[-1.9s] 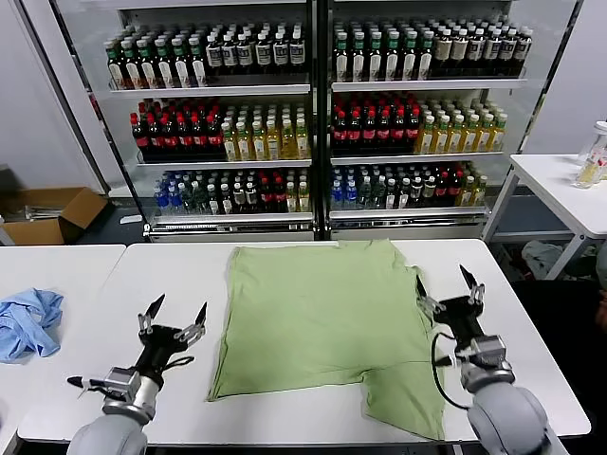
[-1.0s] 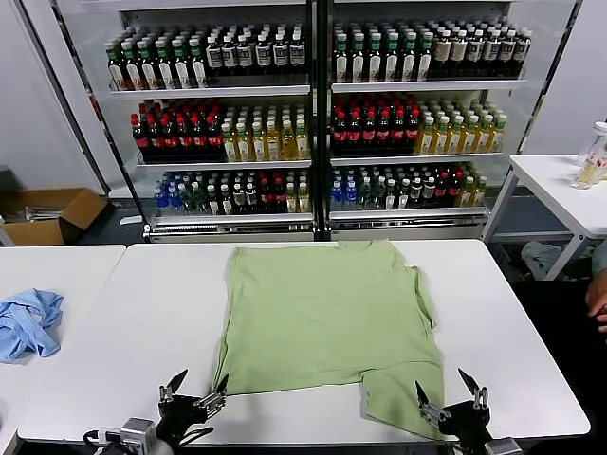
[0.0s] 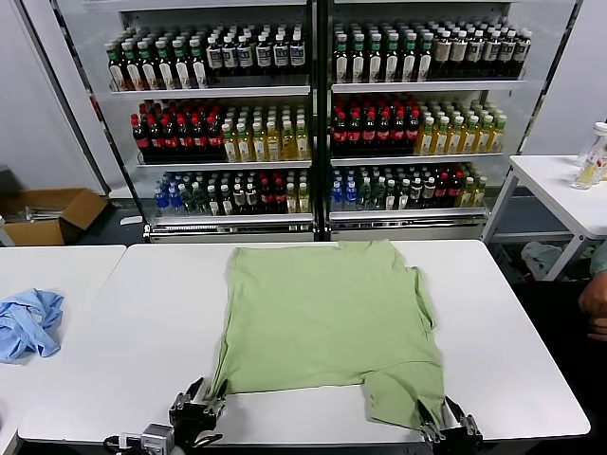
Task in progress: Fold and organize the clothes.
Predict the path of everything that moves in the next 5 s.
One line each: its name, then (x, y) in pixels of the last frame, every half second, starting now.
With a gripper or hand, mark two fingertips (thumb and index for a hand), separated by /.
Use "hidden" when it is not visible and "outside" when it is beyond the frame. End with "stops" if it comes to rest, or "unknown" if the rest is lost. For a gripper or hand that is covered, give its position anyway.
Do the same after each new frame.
green shirt: (329, 324) (327, 325) (323, 328) (318, 330) (315, 330) (314, 323) (313, 317) (313, 314) (313, 314) stops
robot's left gripper: (207, 380)/(226, 383) (217, 380)/(219, 381) (207, 386)/(209, 386) (192, 403)/(194, 404) (199, 351)/(202, 352) (203, 325)/(205, 325) (199, 319)/(209, 319) (177, 324)/(209, 325) (182, 349)/(218, 349) (193, 352)/(211, 351) (201, 358)/(203, 358)
robot's right gripper: (438, 410)/(420, 412) (430, 406)/(427, 406) (428, 405)/(425, 406) (425, 397)/(423, 398) (421, 343)/(418, 344) (411, 326)/(408, 326) (409, 328)/(398, 329) (430, 336)/(397, 341) (431, 349)/(396, 353) (418, 355)/(404, 356) (417, 360)/(414, 361)

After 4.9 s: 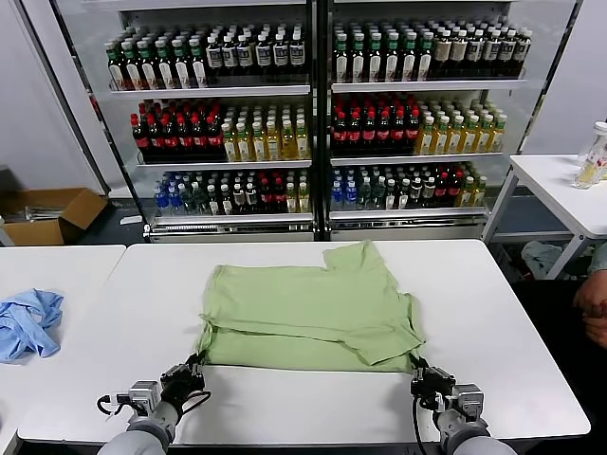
green shirt: (313, 315) (307, 334) (300, 354) (300, 355) (300, 355) (300, 355) (300, 355) (299, 355) (297, 355) (294, 354) (293, 352)
human hand on the left: (576, 302)/(585, 318) (578, 305)/(586, 318) (577, 313)/(584, 324) (597, 338)/(591, 355) outside outside outside outside outside outside outside
robot's left gripper: (202, 355)/(205, 355) (185, 385)/(187, 385) (168, 396)/(180, 397) (162, 342)/(199, 346) (171, 301)/(207, 306) (173, 292)/(205, 296) (177, 295)/(207, 299) (176, 295)/(206, 300) (184, 295)/(204, 299) (197, 298)/(201, 298) (190, 288)/(192, 289)
robot's right gripper: (415, 359)/(412, 359) (417, 377)/(414, 377) (421, 385)/(408, 387) (435, 329)/(397, 334) (407, 275)/(371, 278) (382, 259)/(350, 261) (380, 264)/(349, 266) (374, 265)/(345, 266) (366, 267)/(346, 267) (358, 268)/(354, 268) (364, 265)/(361, 265)

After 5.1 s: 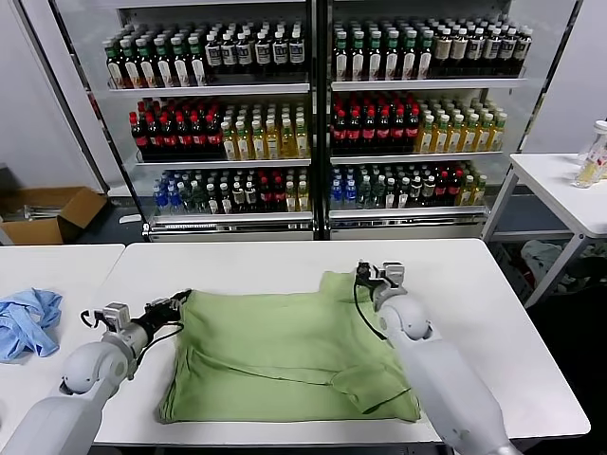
green shirt: (293, 352) (293, 362) (293, 372) (293, 374) (293, 374) (293, 374) (293, 374) (293, 374) (278, 373) (218, 366) (200, 364)
robot's left gripper: (189, 289)/(190, 290) (187, 316)/(188, 316) (186, 337)/(188, 338) (177, 335)/(189, 337) (160, 336)/(195, 335) (160, 354)/(198, 347) (169, 357)/(206, 349) (189, 359)/(204, 355) (183, 344)/(186, 344) (79, 337)/(81, 337) (162, 325)/(164, 325)
robot's right gripper: (367, 266)/(364, 266) (385, 292)/(382, 292) (390, 324)/(387, 324) (401, 331)/(389, 332) (419, 323)/(382, 327) (422, 323)/(382, 327) (423, 324)/(382, 327) (422, 327)/(382, 330) (422, 325)/(381, 328) (426, 314)/(385, 318) (434, 320)/(392, 322)

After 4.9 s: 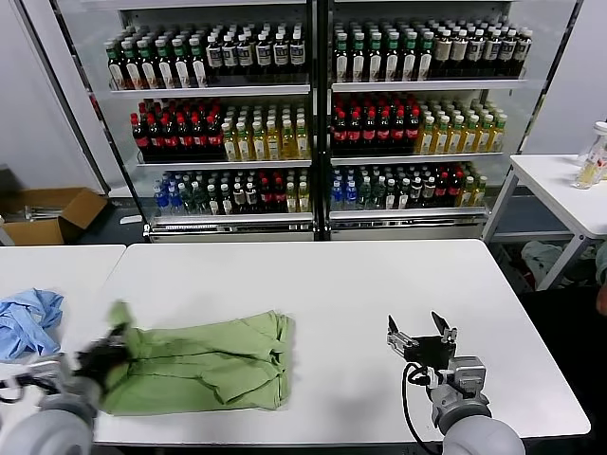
green shirt: (196, 364) (213, 363) (230, 362) (230, 362) (230, 362) (228, 362) (225, 361) (167, 349) (192, 349) (218, 348) (243, 348)
human hand on the left: (598, 303)/(603, 314) (592, 301)/(601, 314) (585, 299)/(598, 314) (593, 303)/(601, 316) outside outside outside outside outside outside outside
robot's left gripper: (132, 324)/(134, 323) (234, 327)/(236, 326) (267, 321)/(278, 319) (189, 325)/(222, 321) (157, 353)/(195, 348) (167, 357)/(192, 353) (180, 352)/(184, 351) (121, 317)/(124, 316) (142, 300)/(144, 299) (256, 316)/(258, 315) (268, 292)/(280, 289)
robot's right gripper: (432, 317)/(390, 320) (438, 327)/(396, 328) (439, 326)/(397, 328) (433, 321)/(391, 324) (433, 321)/(390, 324) (433, 321)/(390, 324) (433, 321)/(390, 324) (432, 315)/(389, 318) (440, 314)/(397, 317) (445, 320)/(401, 324) (450, 317)/(406, 320)

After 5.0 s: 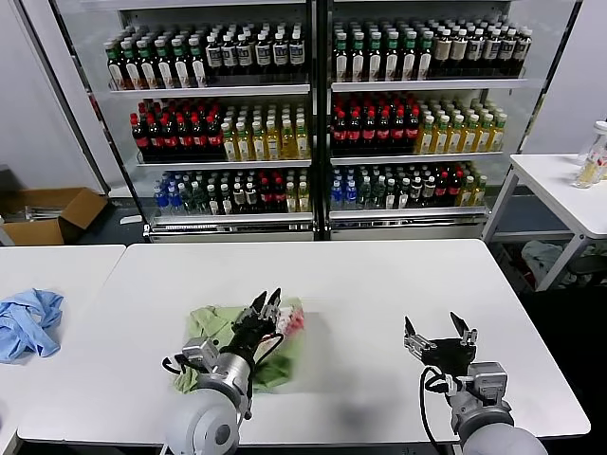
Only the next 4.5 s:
green shirt: (243, 348) (247, 350) (249, 351) (249, 351) (270, 344) (313, 331) (323, 331) stops
human hand on the left: outside outside outside outside outside (592, 344)/(590, 353) (591, 345)/(585, 353) (582, 334)/(573, 340) (573, 322)/(561, 327) (564, 311)/(549, 314)
robot's left gripper: (268, 292)/(280, 289) (211, 289)/(248, 287) (162, 305)/(207, 303) (148, 311)/(194, 309) (152, 307)/(197, 308) (159, 290)/(204, 297) (163, 266)/(207, 282) (155, 255)/(199, 270) (150, 269)/(194, 278) (157, 272)/(201, 280)
robot's right gripper: (450, 317)/(406, 320) (399, 318)/(360, 321) (333, 332)/(298, 338) (309, 340)/(287, 344) (304, 337)/(301, 338) (360, 316)/(357, 316) (401, 297)/(379, 304) (441, 267)/(404, 275) (457, 256)/(419, 263) (461, 251)/(422, 261)

